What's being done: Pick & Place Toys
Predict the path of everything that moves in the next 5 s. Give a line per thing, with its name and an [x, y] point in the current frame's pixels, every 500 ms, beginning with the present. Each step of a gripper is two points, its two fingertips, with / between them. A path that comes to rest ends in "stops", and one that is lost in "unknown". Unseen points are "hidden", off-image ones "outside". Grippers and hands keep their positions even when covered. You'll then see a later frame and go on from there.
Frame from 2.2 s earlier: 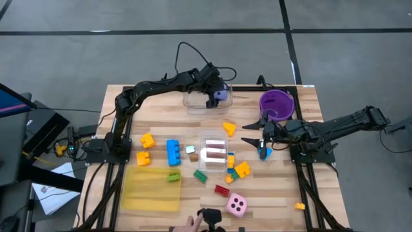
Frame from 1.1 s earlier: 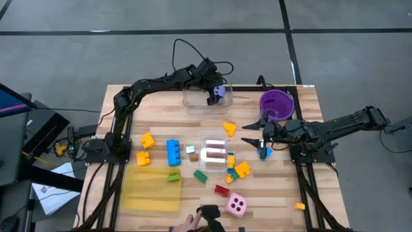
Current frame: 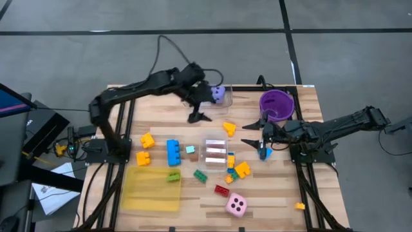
robot's left gripper: [216, 105]/[211, 122] [200, 122]/[193, 144] [189, 124]/[187, 147] stops
robot's right gripper: [241, 139]/[242, 128] [242, 144]/[244, 133] [239, 151]/[241, 141] [233, 151]/[235, 141] [239, 157]/[237, 146] [235, 160]/[236, 148] [234, 161]/[236, 150] [231, 181]/[234, 171] [227, 199]/[233, 188] [228, 211]/[237, 199] [225, 211]/[238, 198]

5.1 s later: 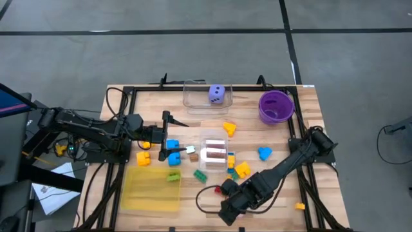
robot's left gripper: [190, 127]/[188, 148] [190, 128]/[187, 149] [190, 132]/[186, 153] [190, 132]/[186, 153] [190, 132]/[186, 153] [190, 134]/[185, 155] [190, 136]/[185, 157] stops
robot's right gripper: [224, 214]/[236, 200] [233, 216]/[245, 202] [234, 213]/[245, 198] [234, 212]/[245, 196] [231, 212]/[240, 195] [234, 211]/[243, 194] [231, 214]/[240, 197] [231, 215]/[239, 199] [229, 215]/[238, 199] [230, 215]/[238, 201] [226, 218]/[236, 204]

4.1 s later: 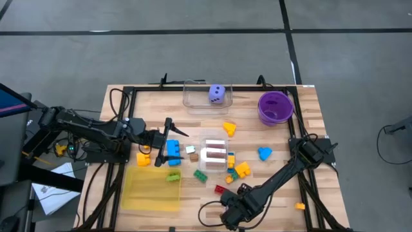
pink die: hidden hidden [230, 201] [230, 190] [231, 182] [228, 187] [216, 192] [208, 191] [203, 187] stops
robot's left gripper: [189, 137]/[184, 158] [189, 138]/[184, 158] [189, 138]/[184, 159] [189, 140]/[184, 160] [196, 165]/[193, 179] [204, 178]/[207, 189] [205, 182]/[208, 193] stops
robot's right gripper: [230, 215]/[238, 199] [230, 216]/[238, 202] [226, 216]/[236, 201] [226, 197]/[238, 182] [224, 185]/[237, 171] [222, 195]/[234, 179] [209, 202]/[220, 184] [201, 196]/[213, 178] [193, 190]/[205, 173] [194, 192]/[206, 173] [195, 203]/[208, 180]

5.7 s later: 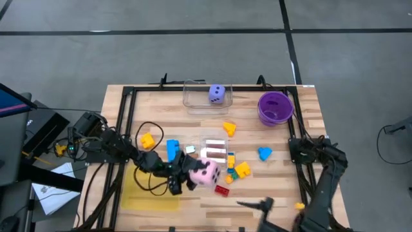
pink die: [204, 172] [200, 149] [196, 125] [192, 102] [196, 98] [199, 94] [201, 93] [201, 95] stops
robot's left gripper: [207, 169]/[211, 179] [205, 147]/[210, 162] [191, 114]/[197, 131] [193, 94]/[198, 109] [204, 89]/[206, 104] [203, 83]/[205, 97] [201, 89]/[201, 102] [199, 92]/[200, 105] [197, 92]/[198, 106] [197, 89]/[198, 104] [196, 88]/[197, 103]
robot's right gripper: [226, 231]/[236, 203] outside/[254, 210] outside/[253, 210] outside/[255, 207] [246, 231]/[257, 203] stops

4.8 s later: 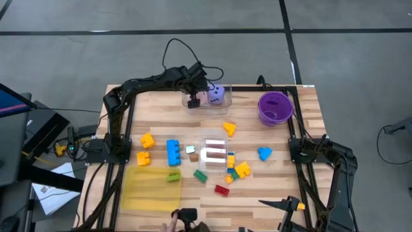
robot's left gripper: [197, 87]/[198, 102] [195, 89]/[197, 104] [193, 89]/[195, 104] [194, 90]/[195, 105] [195, 89]/[196, 103] [196, 88]/[198, 102] [196, 82]/[198, 97] [199, 113]/[192, 131] [185, 169]/[169, 188] [185, 134]/[187, 154] [187, 131]/[190, 150]

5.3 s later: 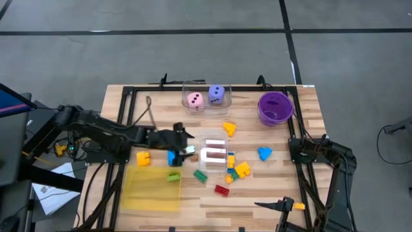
small mint block: [190, 150] hidden hidden hidden hidden hidden hidden [188, 137] stops
robot's left gripper: [195, 138]/[194, 154] [194, 149]/[193, 164] [194, 149]/[193, 165] [194, 150]/[194, 164] [194, 152]/[193, 164] [193, 155]/[193, 160] [188, 152]/[188, 157] [182, 144]/[182, 150] [177, 147]/[177, 153] [161, 166]/[160, 172] [142, 175]/[142, 182]

